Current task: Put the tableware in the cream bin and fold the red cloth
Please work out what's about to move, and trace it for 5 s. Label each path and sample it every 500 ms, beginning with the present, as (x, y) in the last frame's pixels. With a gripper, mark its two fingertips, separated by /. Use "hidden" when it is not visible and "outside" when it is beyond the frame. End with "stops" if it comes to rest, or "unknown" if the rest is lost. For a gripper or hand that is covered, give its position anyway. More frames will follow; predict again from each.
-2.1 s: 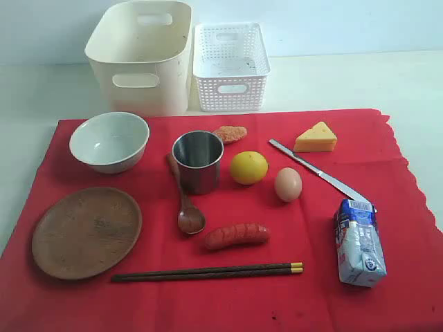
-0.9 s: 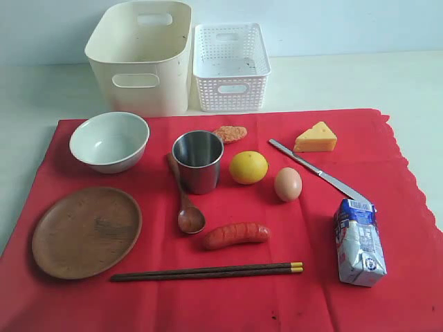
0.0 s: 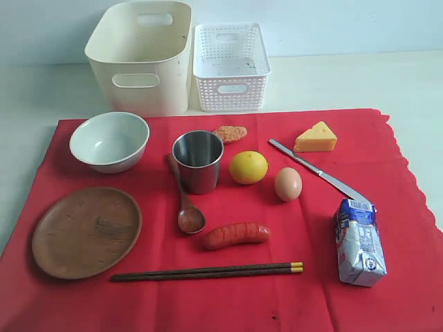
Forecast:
brown egg: (288, 185) (288, 185) (288, 185) (288, 185) (288, 185) (288, 185) hidden hidden (294, 133) (293, 122) hidden
robot's right gripper: outside outside outside (413, 206)/(414, 206) (335, 178)/(371, 179) (279, 182)/(316, 176) (279, 185)/(305, 179) (279, 163)/(305, 152) (279, 148)/(306, 137) (269, 126)/(296, 118) (239, 87)/(265, 80)

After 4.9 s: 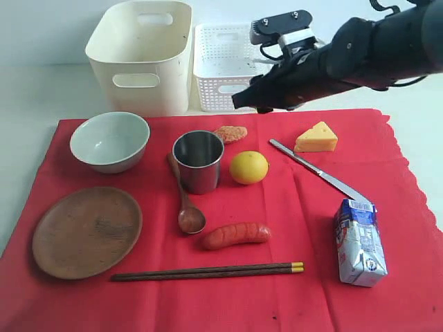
brown egg: hidden hidden (234, 82) (237, 73) (241, 63) (241, 60) (241, 58) (242, 57) (242, 57) (242, 56) hidden
yellow lemon: (248, 167) (248, 167) (248, 167) (248, 167) (248, 167) (248, 167) hidden (248, 163) (246, 154) (244, 144) (237, 107)
robot's right gripper: (246, 100)/(272, 93) (216, 46)/(240, 40) (217, 67)/(245, 59) (230, 45)/(262, 34) (276, 82)/(277, 82) (263, 135)/(281, 123) (229, 180)/(264, 148) (234, 181)/(259, 157) (236, 180)/(258, 158) (231, 158)/(255, 135) (234, 138)/(259, 115)

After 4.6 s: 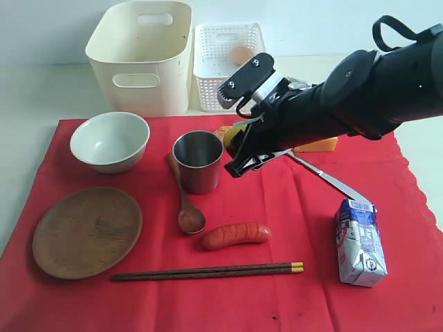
yellow lemon: (242, 139) (236, 99) (230, 58) (227, 34) hidden hidden hidden (223, 62) (227, 59) stops
robot's right gripper: (230, 153)/(254, 130) (237, 130)/(263, 108) (224, 81)/(252, 60) (218, 48)/(246, 33) (225, 55)/(253, 43) (227, 54)/(256, 42) (225, 54)/(260, 39) (271, 30)/(301, 16) (309, 58)/(309, 58) (255, 129)/(255, 129) (262, 190)/(264, 187)

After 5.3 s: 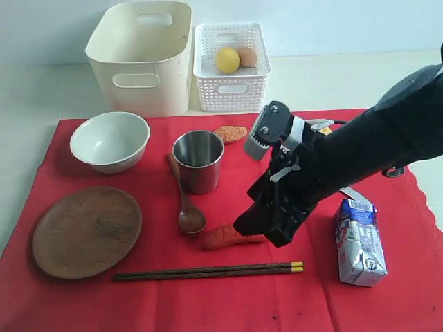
red sausage: (237, 235) (235, 232) (234, 226) (242, 178) (250, 129) (250, 78) (242, 38) (246, 44) (240, 63) (233, 73) (233, 73)
robot's right gripper: (237, 230)/(251, 198) (241, 253)/(249, 213) (246, 243)/(250, 222) (243, 231)/(246, 208) (241, 167)/(252, 148) (259, 89)/(277, 75) (238, 52)/(255, 42) (241, 65)/(257, 57) (243, 68)/(269, 54) (316, 23)/(331, 15) (300, 53)/(301, 53)

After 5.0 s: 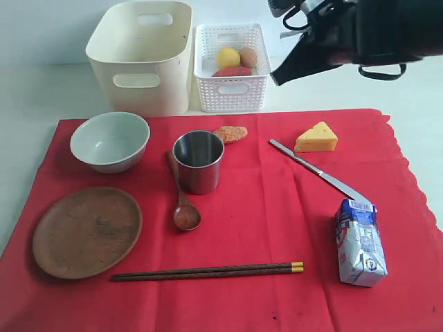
orange fried nugget: (229, 134) (229, 134) (229, 134) (229, 134) (228, 134) (227, 134) (219, 131) (219, 130) (219, 130) (219, 130) (221, 119)
steel cup: (198, 162) (198, 162) (198, 162) (198, 162) (198, 162) (198, 162) (198, 162) (198, 162) (188, 160) stops
robot's right gripper: (304, 51)/(304, 51) (265, 107)/(265, 107) (261, 129)/(265, 126) (227, 140)/(252, 116) (225, 150)/(244, 122) (222, 151)/(240, 125) (233, 144)/(237, 138) (224, 133)/(239, 118) (207, 141)/(228, 119) (212, 143)/(227, 127) (212, 138)/(228, 122)

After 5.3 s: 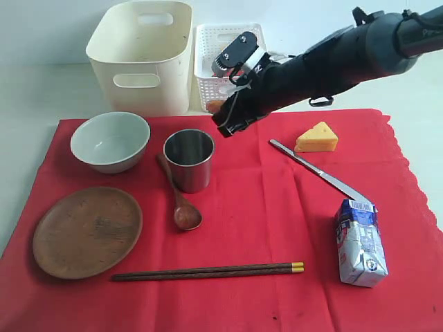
orange fried nugget: (221, 111) (227, 93) (236, 61) (231, 56) hidden hidden hidden (242, 87) stops
robot's right gripper: (214, 121)/(231, 104) (217, 108)/(234, 91) (225, 78)/(247, 64) (223, 70)/(244, 56) (227, 64)/(249, 54) (228, 62)/(252, 54) (228, 61)/(253, 53) (234, 49)/(254, 41) (325, 102)/(327, 102) (301, 129)/(347, 124) (295, 142)/(342, 135)

